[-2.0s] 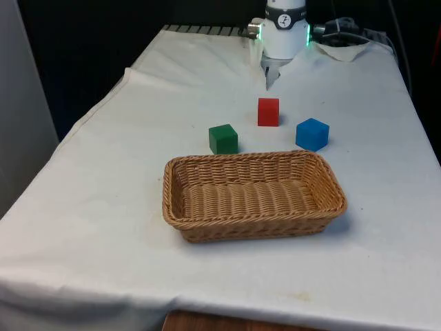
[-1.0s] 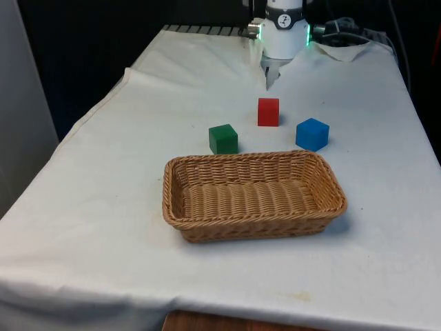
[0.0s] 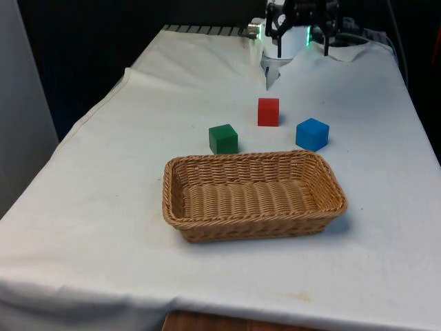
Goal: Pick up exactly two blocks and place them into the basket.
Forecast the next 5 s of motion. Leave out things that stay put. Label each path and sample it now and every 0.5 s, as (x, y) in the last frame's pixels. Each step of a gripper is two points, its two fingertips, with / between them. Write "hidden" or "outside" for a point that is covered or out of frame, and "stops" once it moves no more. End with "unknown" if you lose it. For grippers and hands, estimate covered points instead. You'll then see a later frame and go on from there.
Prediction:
red block: (268, 112) (268, 112) (268, 112) (268, 112) (267, 112) (267, 112) (269, 107) (276, 93) (282, 81) (289, 83) (300, 98)
black two-finger gripper: (279, 57)/(326, 55) (271, 72)/(315, 72) (252, 91)/(294, 94) (243, 101)/(283, 105) (248, 106)/(281, 109) (253, 110)/(280, 114) (257, 108)/(282, 111) (263, 94)/(289, 96) (268, 82)/(297, 84) (274, 84)/(305, 86) (283, 98)/(316, 101)

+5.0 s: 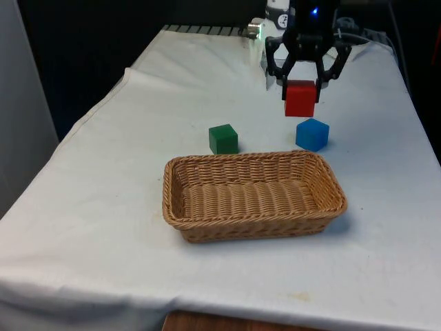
red block: (300, 99) (303, 128) (302, 163) (294, 189) (295, 196) (293, 199) stops
black two-finger gripper: (284, 99)/(317, 102) (286, 128)/(320, 132) (285, 164)/(320, 168) (277, 191)/(310, 195) (276, 195)/(313, 199) (271, 185)/(318, 189) (268, 177)/(324, 182) (273, 147)/(330, 152) (276, 124)/(331, 128) (265, 109)/(318, 113) (244, 106)/(294, 109)

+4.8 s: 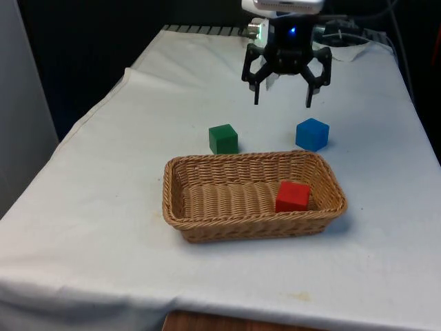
green block: (223, 140) (223, 140) (223, 140) (223, 140) (223, 140) (223, 140) (226, 141) (227, 127) (226, 113) (227, 115) (228, 125)
black two-finger gripper: (256, 104)/(308, 107) (229, 109)/(279, 112) (209, 116)/(257, 118) (206, 128)/(252, 127) (205, 137)/(249, 134) (205, 141)/(247, 138) (212, 143)/(240, 141) (213, 130)/(241, 128) (211, 116)/(242, 113) (211, 118)/(243, 114) (211, 127)/(245, 125)

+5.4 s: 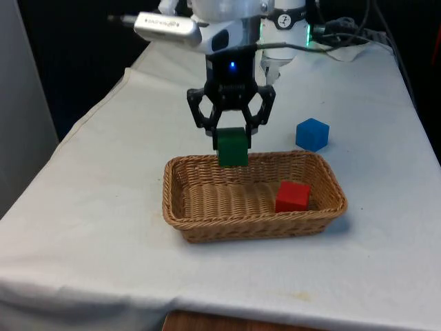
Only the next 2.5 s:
green block: (232, 147) (233, 172) (232, 180) stops
black two-finger gripper: (215, 149)/(249, 148) (217, 174)/(249, 174) (213, 178)/(253, 180) (206, 174)/(259, 178) (216, 152)/(269, 154) (226, 127)/(279, 128)

